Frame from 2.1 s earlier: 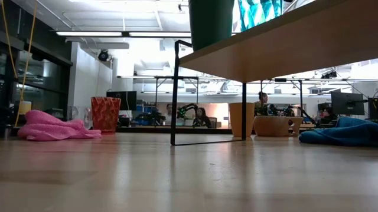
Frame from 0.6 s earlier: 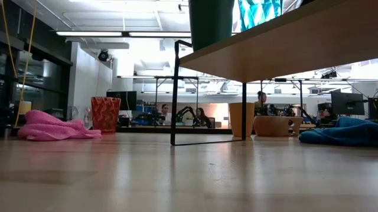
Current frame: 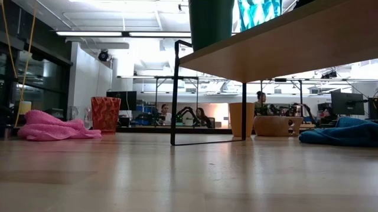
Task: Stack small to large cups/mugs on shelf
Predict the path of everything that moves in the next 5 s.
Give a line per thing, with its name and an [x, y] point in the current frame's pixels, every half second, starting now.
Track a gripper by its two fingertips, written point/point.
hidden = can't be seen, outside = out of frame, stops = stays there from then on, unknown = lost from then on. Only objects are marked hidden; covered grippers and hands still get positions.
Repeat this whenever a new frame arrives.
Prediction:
robot's left gripper: outside outside outside outside outside outside outside outside outside outside [127, 23]/[134, 15]
robot's right gripper: [282, 41]/[282, 41] [280, 38]/[280, 38] [283, 36]/[283, 36] outside outside stops

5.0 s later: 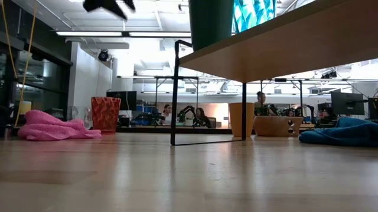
red faceted cup: [106, 115] [106, 115] [106, 115] [106, 115] [107, 113] [113, 102] [117, 93] hidden hidden hidden hidden
robot's left gripper: [127, 23]/[134, 15] [116, 79]/[124, 78] [116, 90]/[124, 90] [105, 101]/[113, 101] [102, 107]/[110, 108] [111, 108]/[111, 108] [132, 68]/[132, 68] outside outside outside outside

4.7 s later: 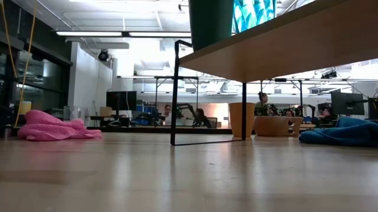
red faceted cup: hidden hidden hidden hidden [255, 4] hidden [275, 3] [266, 6] [263, 7] [270, 8] [268, 8]
dark green cup: [211, 19] [211, 19] [211, 19] [213, 19] [216, 18] stops

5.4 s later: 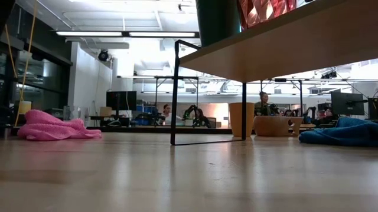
red faceted cup: [267, 9] [267, 9] [267, 9] [267, 9] [267, 9] [267, 9] [261, 10] stops
robot's right gripper: outside outside outside [320, 8]/[320, 8] [302, 15]/[302, 15] outside outside outside outside outside outside

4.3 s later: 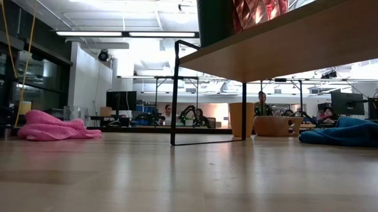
pink ribbed mug: hidden hidden hidden hidden hidden hidden hidden [128, 16] [159, 45] [183, 80] [194, 98]
robot's left gripper: outside outside outside outside outside outside outside [108, 12]/[108, 11] [151, 44]/[152, 44] [174, 77]/[175, 77] [182, 97]/[183, 97]

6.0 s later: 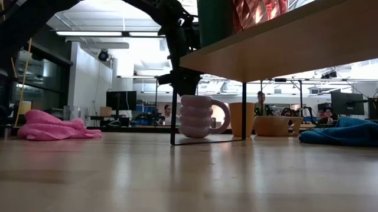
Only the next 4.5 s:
robot's left gripper: [189, 105]/[192, 105] [192, 104]/[195, 104] [187, 105]/[199, 104] [181, 87]/[194, 84] [176, 6]/outside outside outside outside outside outside
robot's right gripper: outside outside outside outside outside outside outside outside outside [240, 22]/[247, 33]

